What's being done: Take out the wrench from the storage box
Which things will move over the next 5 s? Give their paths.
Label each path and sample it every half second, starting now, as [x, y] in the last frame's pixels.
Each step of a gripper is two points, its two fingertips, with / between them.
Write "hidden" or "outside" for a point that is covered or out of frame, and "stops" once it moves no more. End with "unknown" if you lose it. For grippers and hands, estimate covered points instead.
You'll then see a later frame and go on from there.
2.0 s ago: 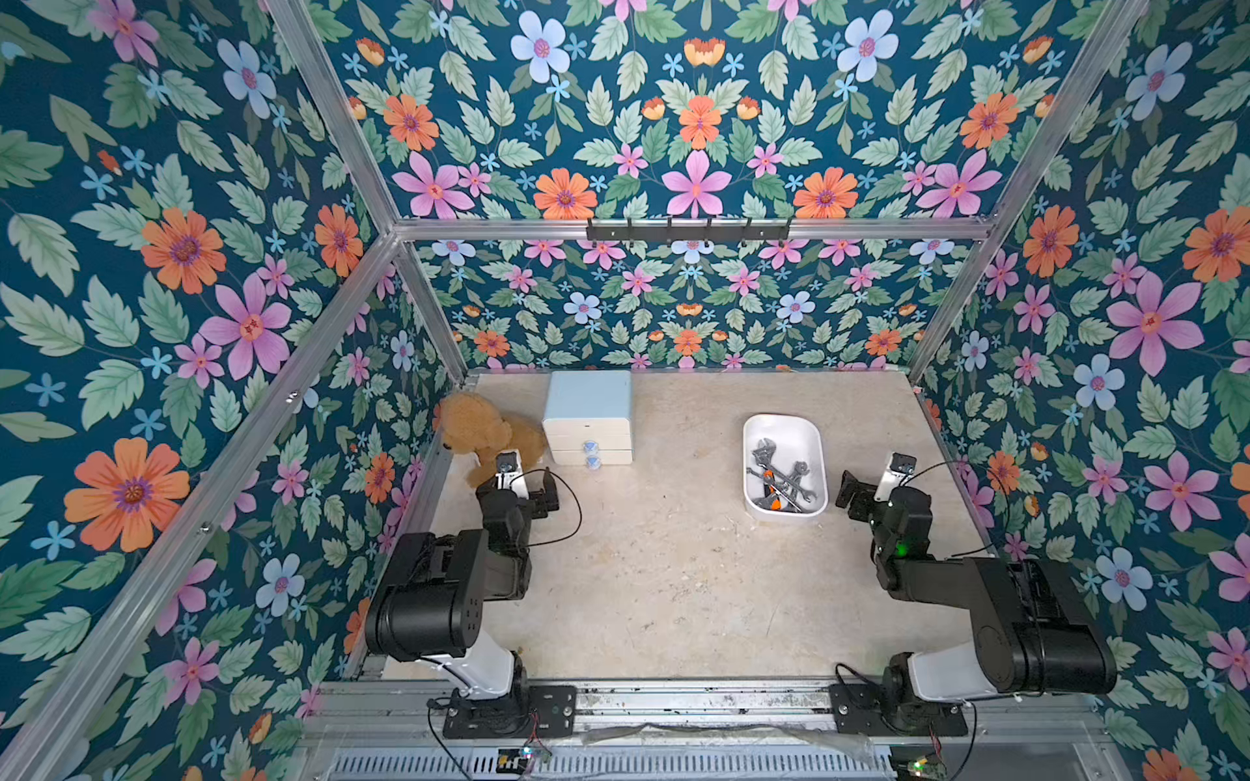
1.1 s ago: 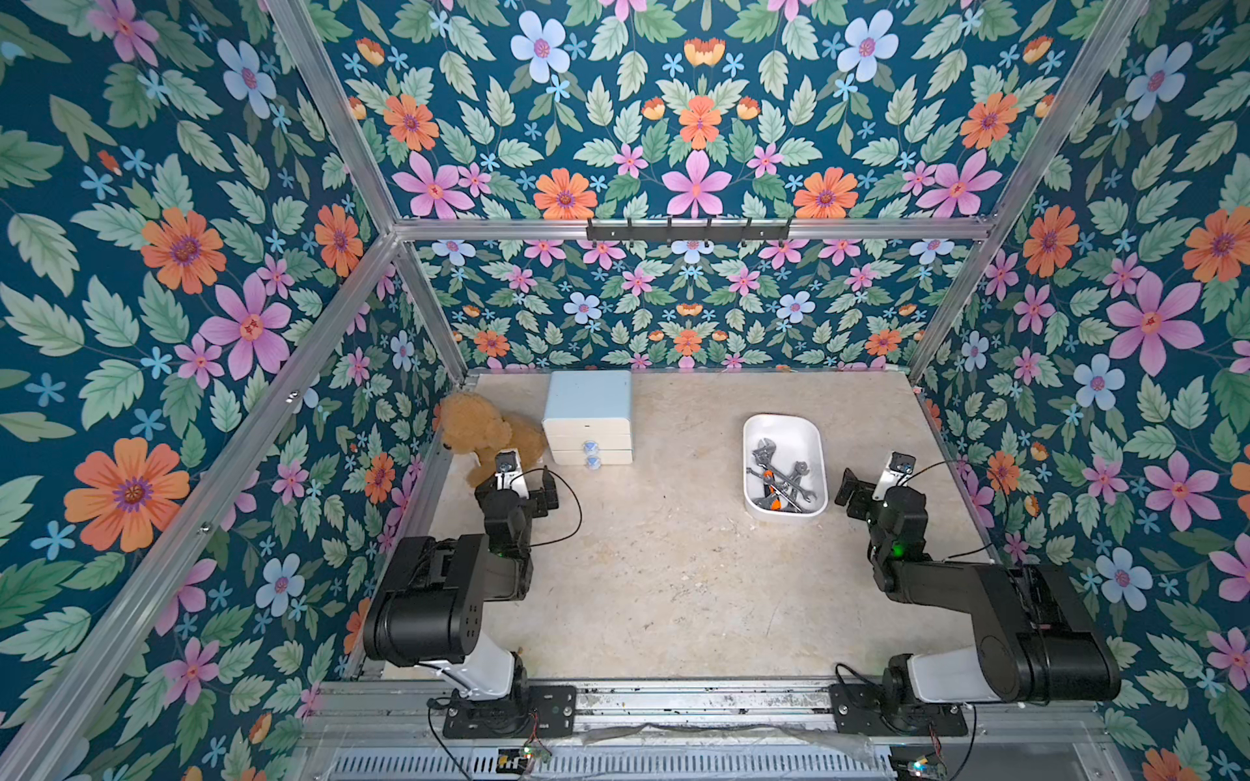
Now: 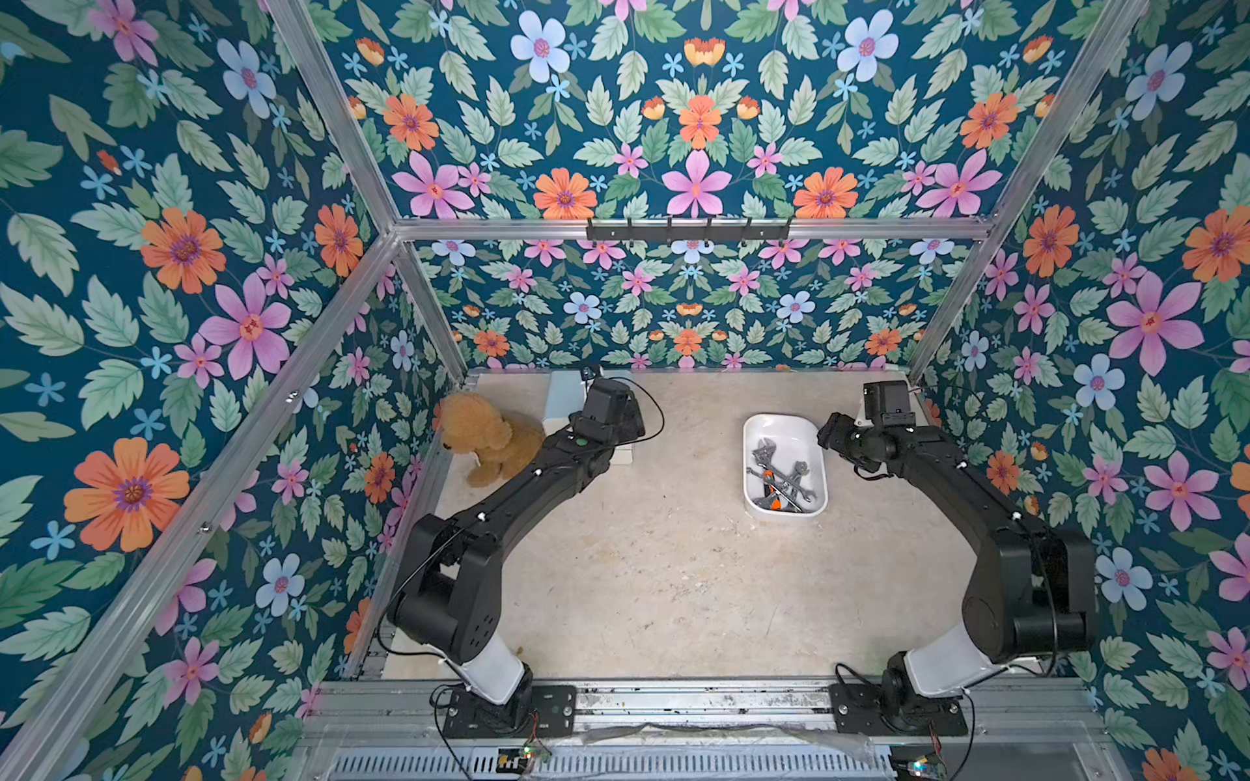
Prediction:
white storage box: [785, 465] [784, 465] [772, 463] [751, 468] [717, 479] [691, 490] stops
medium silver wrench: [783, 484] [782, 484] [769, 483] [747, 487] [714, 500] [691, 510] stops
medium silver wrench: [775, 486] [775, 486] [763, 485] [741, 488] [707, 501] [684, 514] stops
small silver wrench: [775, 480] [775, 480] [763, 479] [741, 484] [707, 496] [682, 506] stops
large silver wrench: [783, 486] [783, 486] [772, 485] [751, 489] [717, 502] [691, 514] stops
orange-handled adjustable wrench: [769, 476] [769, 476] [760, 474] [739, 478] [706, 490] [680, 502] stops
medium silver wrench: [795, 486] [794, 486] [784, 486] [763, 491] [730, 502] [707, 514] stops
robot's left gripper: [596, 419]/[634, 410] [634, 432]/[667, 425] [646, 424]/[679, 417] [642, 436]/[675, 429] [631, 451]/[664, 444] [620, 468]/[654, 460] [618, 470]/[650, 462] [607, 481]/[638, 471] stops
robot's right gripper: [820, 434]/[848, 450] [813, 459]/[829, 468] [811, 466]/[817, 469] [784, 469]/[788, 470] [749, 475]/[752, 476] [726, 490]/[731, 490] [722, 481]/[735, 481] [690, 489]/[700, 482] [688, 499]/[697, 491] stops

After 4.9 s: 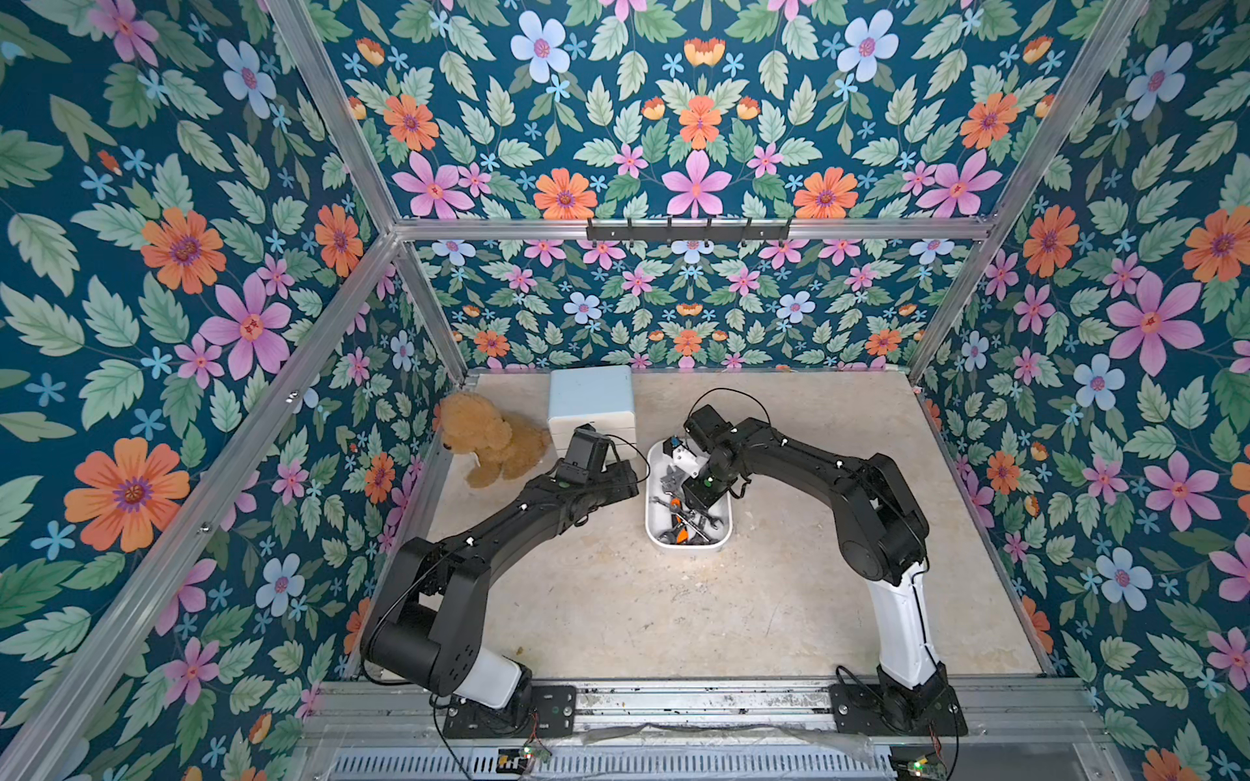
medium silver wrench: [689, 510] [689, 510] [689, 510] [690, 509] [692, 506] [694, 494] [717, 479] [782, 483] [789, 493] [799, 496] [800, 496]
robot's right gripper: [688, 506]/[696, 499] [685, 509]/[693, 501] [685, 508]/[691, 502] [687, 506]/[692, 502] [691, 503]/[693, 501] [687, 490]/[689, 488] [706, 456]/[709, 455] [775, 481]/[777, 481] [786, 490]/[788, 490] [796, 493]/[807, 494] [805, 496]/[818, 497]

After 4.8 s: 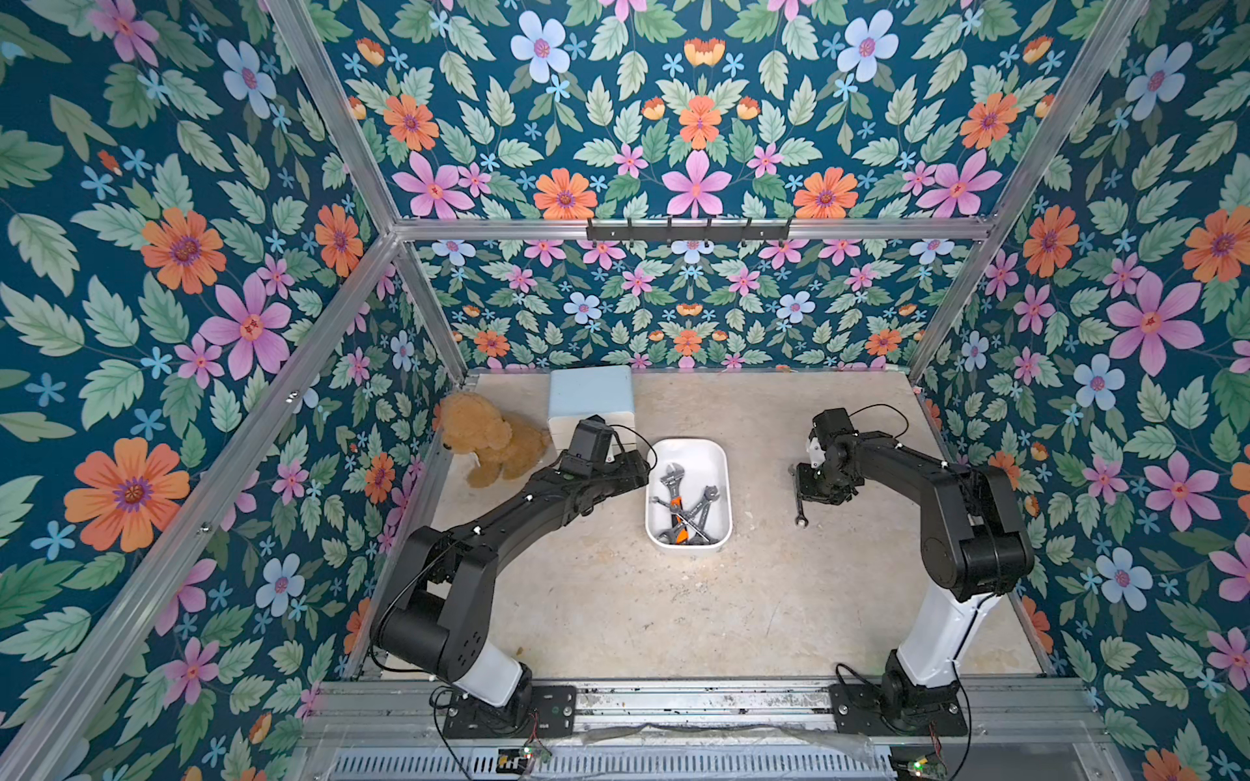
robot's right gripper: [800, 497]/[812, 498] [760, 472]/[774, 472] [677, 501]/[690, 493] [673, 514]/[685, 504] [671, 520]/[682, 509] [675, 517]/[682, 510] [677, 511]/[681, 508] [676, 501]/[678, 500] [683, 496]/[685, 495] [681, 511]/[690, 506] [683, 509]/[689, 506]

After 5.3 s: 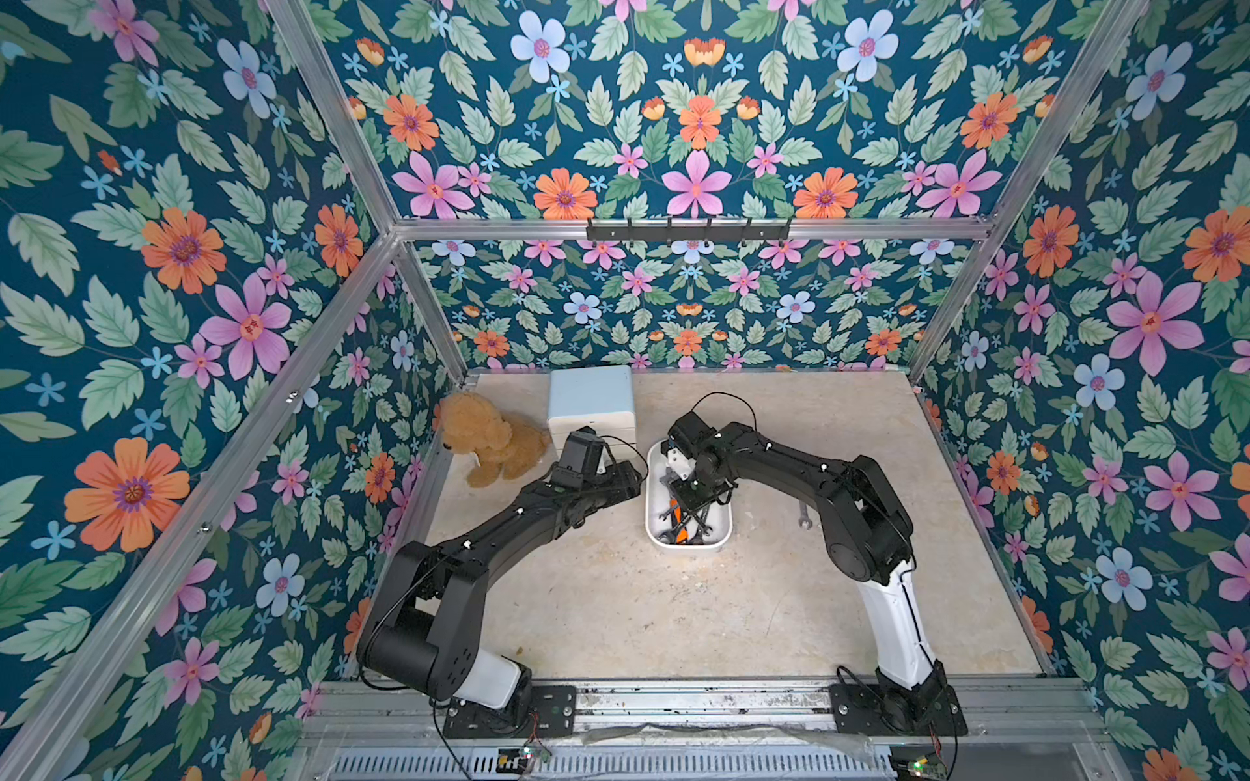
medium silver wrench: [689, 512] [689, 506] [695, 490] [739, 479] [764, 490] [773, 498] [779, 496] stops
robot's right gripper: [684, 508]/[688, 506] [686, 504]/[690, 502] [683, 483]/[688, 481] [719, 457]/[724, 456] [764, 492]/[769, 492] [772, 495]/[773, 495] [775, 492]/[781, 492] [778, 497]/[788, 497] [782, 499]/[788, 500] [779, 494]/[790, 497] [737, 460]/[750, 465]

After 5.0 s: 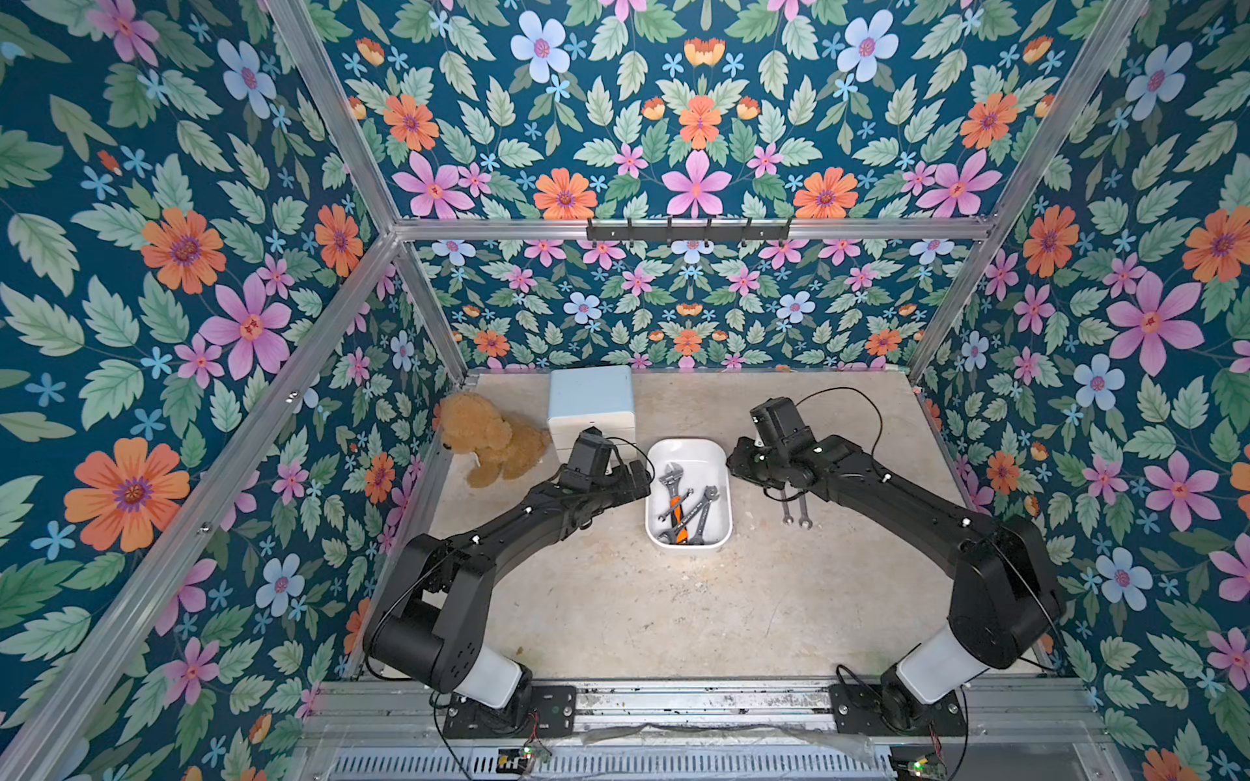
small silver wrench: [676, 504] [676, 504] [676, 504] [676, 504] [678, 505] [682, 503] [697, 495] [729, 481] [747, 495] [755, 505] [764, 507]
robot's right gripper: [730, 461]/[742, 466] [677, 473]/[689, 480] [677, 493]/[688, 499] [676, 496]/[687, 503] [675, 497]/[682, 501] [677, 497]/[678, 498] [673, 491]/[675, 492] [708, 454]/[710, 455] [749, 487]/[751, 488] [758, 497]/[760, 497] [760, 499]/[769, 500]

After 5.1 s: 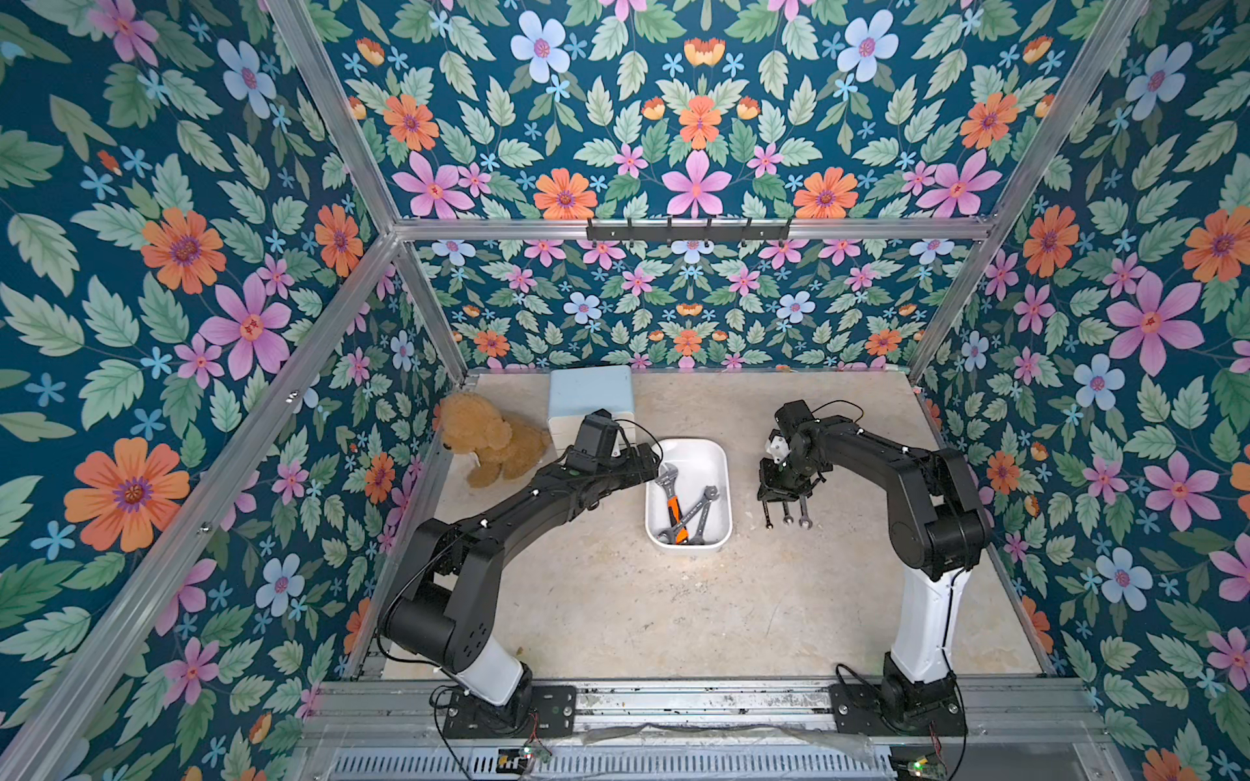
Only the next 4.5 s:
large silver wrench: [685, 515] [685, 515] [685, 515] [685, 515] [686, 515] [690, 513] [690, 505] [688, 493] [715, 479] [755, 508]
robot's left gripper: [622, 474]/[659, 461] [613, 482]/[651, 468] [601, 494]/[640, 479] [602, 495]/[641, 481] [604, 495]/[642, 481] [604, 495]/[642, 481] [604, 495]/[642, 481] [605, 493]/[643, 479] stops
robot's right gripper: [760, 498]/[769, 500] [753, 478]/[763, 479] [695, 484]/[708, 489] [685, 501]/[699, 509] [685, 509]/[699, 516] [686, 512]/[693, 517] [688, 509]/[694, 512] [682, 493]/[688, 495] [705, 471]/[712, 472] [753, 503]/[760, 503]

